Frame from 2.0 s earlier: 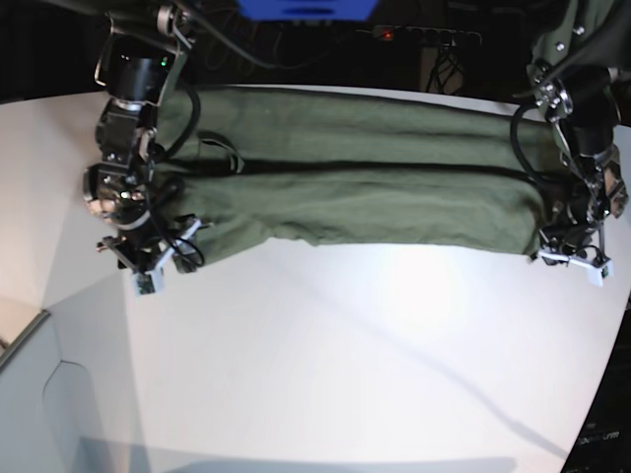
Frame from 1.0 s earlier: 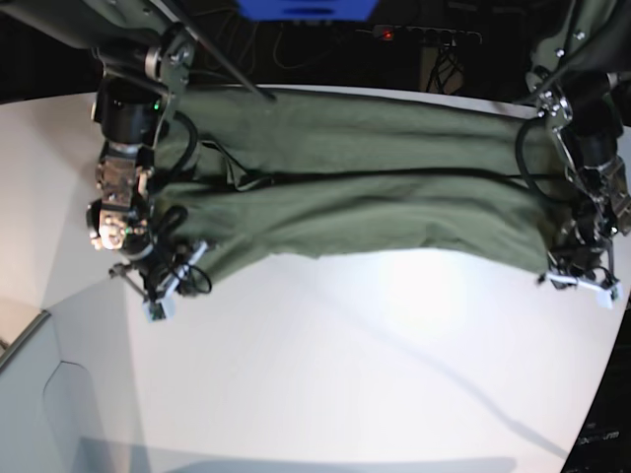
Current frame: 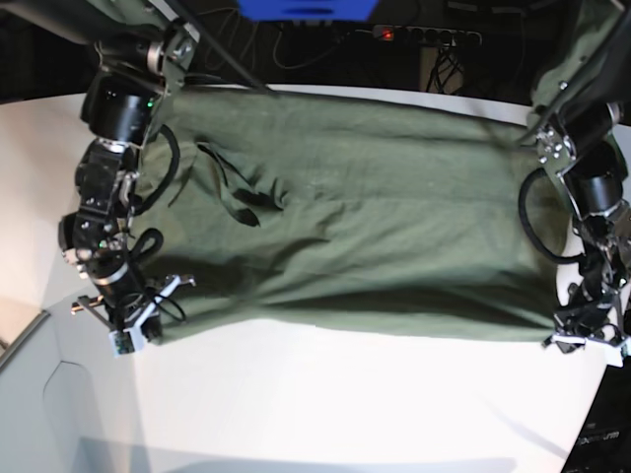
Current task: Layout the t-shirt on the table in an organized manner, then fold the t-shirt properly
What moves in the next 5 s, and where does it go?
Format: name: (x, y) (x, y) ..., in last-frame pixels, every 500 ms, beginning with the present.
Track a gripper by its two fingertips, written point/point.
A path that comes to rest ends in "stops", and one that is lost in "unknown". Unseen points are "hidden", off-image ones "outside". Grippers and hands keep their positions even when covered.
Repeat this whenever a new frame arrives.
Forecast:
green t-shirt: (345, 217) (353, 202) (345, 178) (340, 171) stops
robot's left gripper: (567, 346)/(566, 347) (581, 313)/(580, 313) (583, 266)/(582, 267) (597, 249)/(596, 250) (586, 214)/(585, 215) (585, 195)/(580, 199) (607, 177)/(579, 200) (577, 178)/(563, 188) (578, 184)/(576, 184) (583, 201)/(581, 201) (590, 177)/(564, 193)
robot's right gripper: (97, 350)/(97, 350) (161, 299)/(159, 299) (151, 243)/(149, 244) (170, 191)/(168, 191) (187, 166)/(185, 167) (196, 148)/(194, 149) stops

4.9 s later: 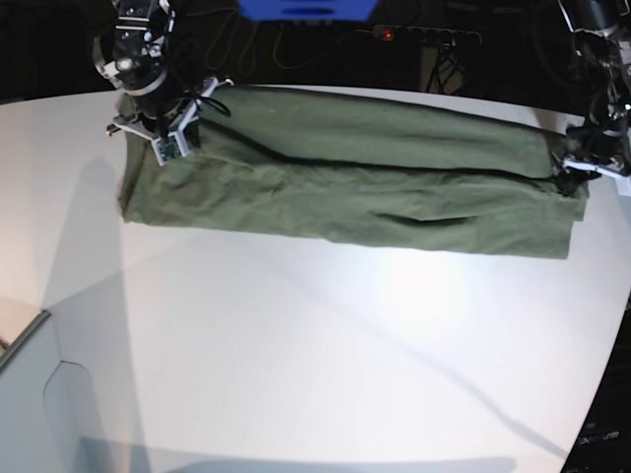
green t-shirt: (341, 169) (341, 169) (341, 169) (339, 169) (319, 168) (293, 165) (286, 164) (283, 164) stops
robot's left gripper: (588, 177)/(566, 191) (596, 184)/(566, 203) (584, 194)/(565, 204) (570, 200)/(567, 202) (505, 218)/(502, 218) (347, 194)/(343, 192) (311, 165)/(307, 163) (298, 182)/(294, 180) (294, 176)/(271, 162) (348, 191)/(309, 169) (274, 132)/(243, 104)
robot's right gripper: (195, 145)/(193, 146) (195, 146)/(193, 147) (195, 147)/(192, 148) (195, 147)/(193, 148) (195, 151)/(193, 152) (195, 151)/(193, 152) (195, 151)/(193, 152) (195, 150)/(193, 151) (200, 149)/(185, 155) (169, 175)/(139, 184) (144, 173)/(112, 180)

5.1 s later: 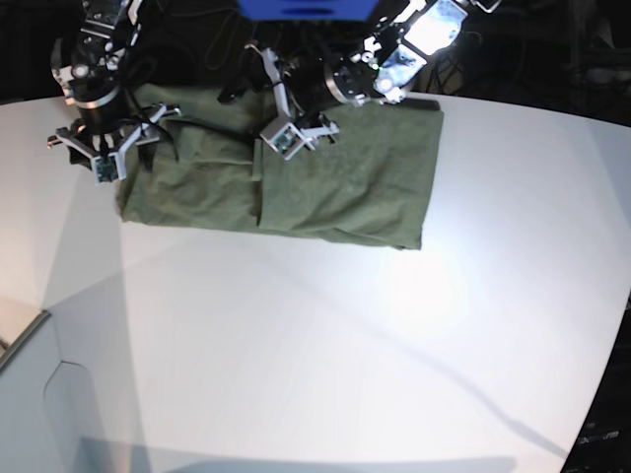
green t-shirt: (280, 165) (280, 165) (283, 165) (274, 165) (277, 168) (298, 168) (319, 168) (319, 168) (347, 169) stops
robot's left gripper: (262, 129)/(233, 99) (375, 182)/(338, 163) (514, 199)/(482, 203) (480, 170)/(449, 175) (442, 182)/(411, 183) (420, 181)/(388, 182) (428, 178)/(396, 177) (531, 168)/(500, 173) (534, 166)/(503, 173) (534, 165)/(503, 171) (537, 175)/(506, 181)
robot's right gripper: (148, 170)/(115, 177) (147, 168)/(114, 170) (162, 167)/(135, 168) (150, 170)/(146, 171) (186, 198)/(182, 200) (317, 190)/(314, 193) (378, 189)/(375, 193) (378, 190)/(375, 194) (419, 178)/(412, 190) (415, 182)/(394, 210) (407, 97)/(391, 123)

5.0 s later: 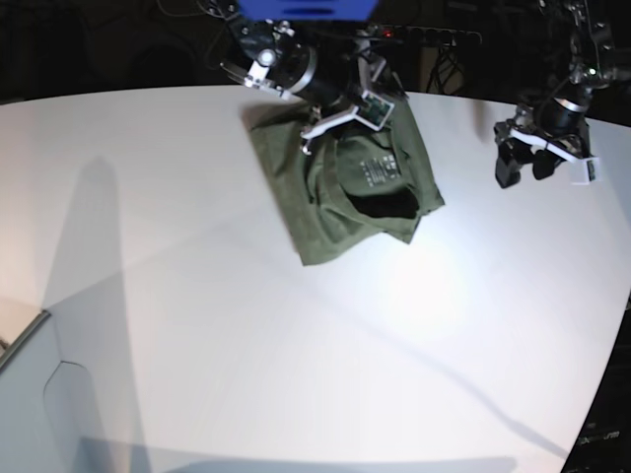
green t-shirt: (347, 169) (347, 169) (347, 169) (347, 169) (347, 169) (349, 169) (359, 166) (360, 165) (360, 165) (361, 165) (328, 177)
robot's left gripper: (537, 175)/(506, 181) (564, 177)/(535, 186) (532, 242)/(492, 251) (450, 224)/(423, 230) (425, 229)/(410, 232) (440, 215)/(438, 216) (461, 198)/(459, 199) (471, 161)/(441, 176) (450, 144)/(422, 162) (426, 149)/(412, 156) (415, 225)/(411, 225)
robot's right gripper: (407, 97)/(391, 123) (418, 65)/(409, 94) (406, 119)/(390, 149) (347, 160)/(326, 187) (347, 161)/(326, 188) (347, 167)/(326, 194) (347, 166)/(326, 193) (347, 166)/(326, 193) (346, 163)/(325, 190) (346, 165)/(325, 192) (291, 189)/(267, 212)

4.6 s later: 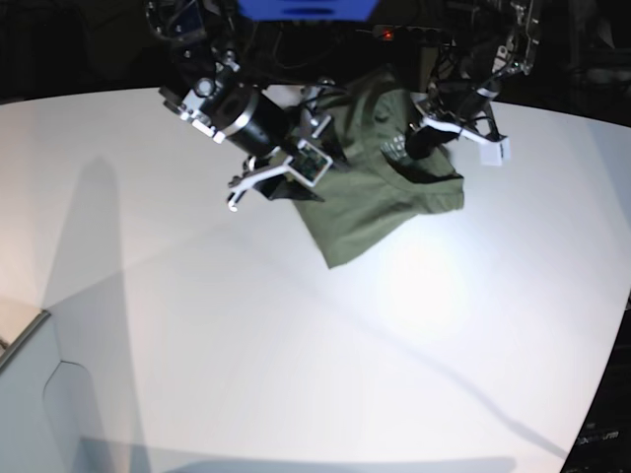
green t-shirt: (362, 165) (320, 180) (278, 195) (258, 195) stops
robot's left gripper: (421, 153)/(417, 155) (406, 245)/(402, 244) (295, 268)/(294, 262) (248, 254)/(248, 248) (252, 310)/(252, 259) (464, 387)/(425, 350) (597, 229)/(553, 218) (590, 155)/(545, 148) (562, 72)/(519, 69) (496, 20)/(488, 20) (454, 12)/(454, 12)
robot's right gripper: (342, 168)/(321, 194) (272, 193)/(247, 214) (182, 202)/(153, 212) (152, 193)/(123, 201) (158, 195)/(129, 202) (238, 191)/(236, 192) (277, 164)/(276, 165) (259, 198)/(257, 198) (226, 178)/(224, 178) (206, 109)/(205, 110) (233, 12)/(231, 13)

